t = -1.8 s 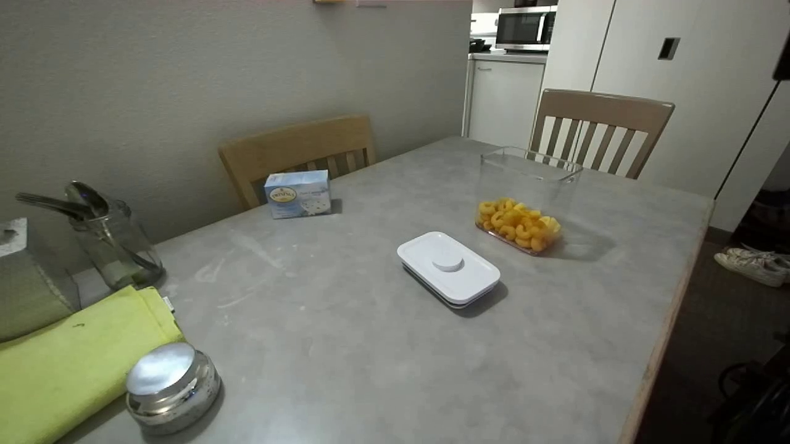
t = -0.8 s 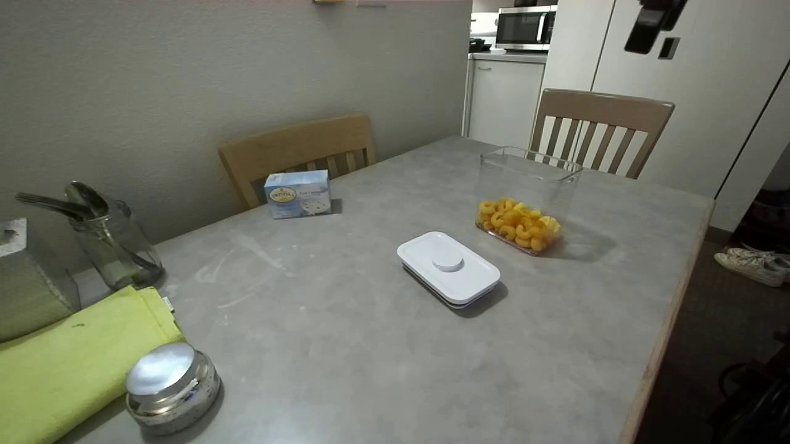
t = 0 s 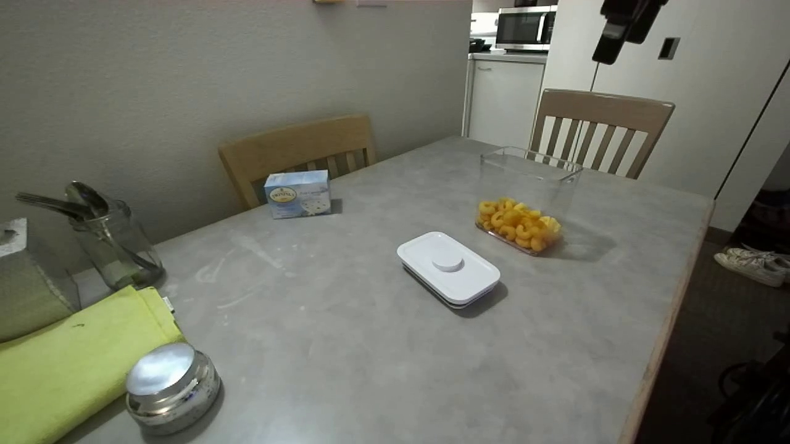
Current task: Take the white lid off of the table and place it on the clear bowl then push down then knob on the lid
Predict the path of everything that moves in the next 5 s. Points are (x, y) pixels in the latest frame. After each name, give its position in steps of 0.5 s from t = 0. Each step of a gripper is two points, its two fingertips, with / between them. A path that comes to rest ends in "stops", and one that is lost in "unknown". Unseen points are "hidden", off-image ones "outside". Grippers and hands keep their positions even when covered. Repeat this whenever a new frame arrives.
black robot gripper: (602, 62)/(634, 42) (517, 87)/(552, 68) (439, 93)/(478, 78) (416, 107)/(455, 91) (387, 181)/(435, 162) (370, 231)/(426, 213) (369, 253)/(427, 237) (370, 267)/(427, 251) (372, 268)/(429, 252) (384, 271)/(439, 255) (407, 270)/(460, 257)

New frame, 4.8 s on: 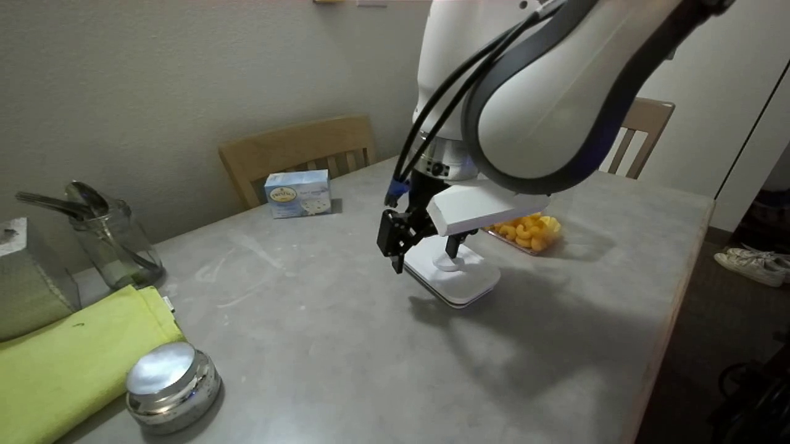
black robot gripper: (397, 273)/(451, 258) (421, 268)/(473, 255) (418, 268)/(470, 255) (423, 252)/(470, 239) (424, 238)/(466, 225) (399, 242)/(442, 230) (432, 253)/(473, 237) (427, 251)/(468, 234) (423, 259)/(464, 242) (419, 263)/(458, 246) (430, 265)/(457, 253)

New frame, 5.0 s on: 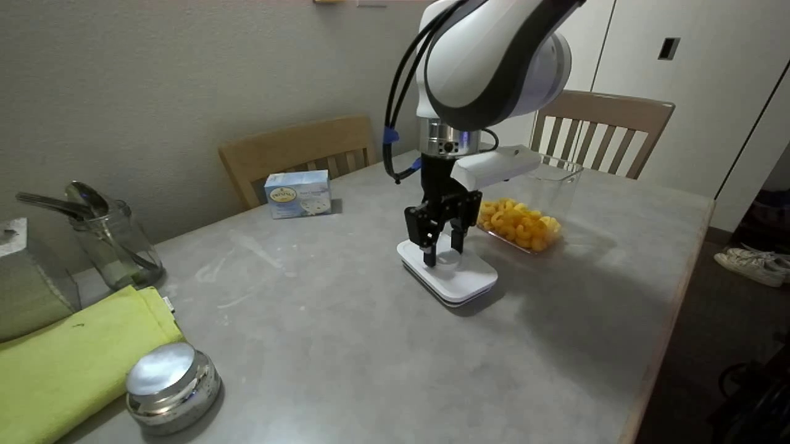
white lid with knob: (447, 268) (449, 263) (444, 233) (437, 194) (436, 167) (440, 144) (473, 126) (505, 110) (519, 132) (534, 153) (545, 166)
black robot gripper: (430, 265)/(457, 253) (432, 262)/(456, 247) (430, 231)/(453, 217) (423, 191)/(446, 178) (421, 164)/(445, 151) (426, 142)/(449, 128) (460, 123)/(481, 110) (492, 106)/(512, 95) (507, 128)/(526, 117) (522, 150)/(541, 140) (532, 162)/(555, 152)

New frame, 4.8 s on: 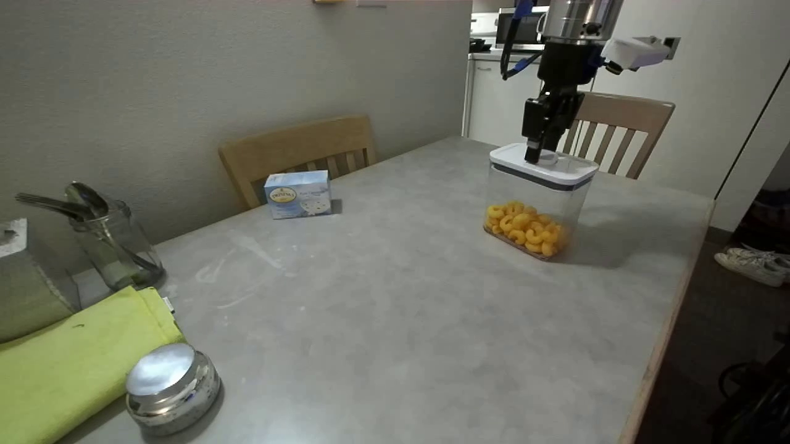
black robot gripper: (531, 163)/(549, 153) (533, 159)/(562, 149) (537, 146)/(564, 136) (544, 146)/(563, 138) (552, 149)/(562, 145) (553, 157)/(558, 154) (550, 155)/(555, 153) (552, 140)/(555, 138) (550, 130)/(557, 126) (545, 131)/(561, 122) (541, 132)/(564, 117)

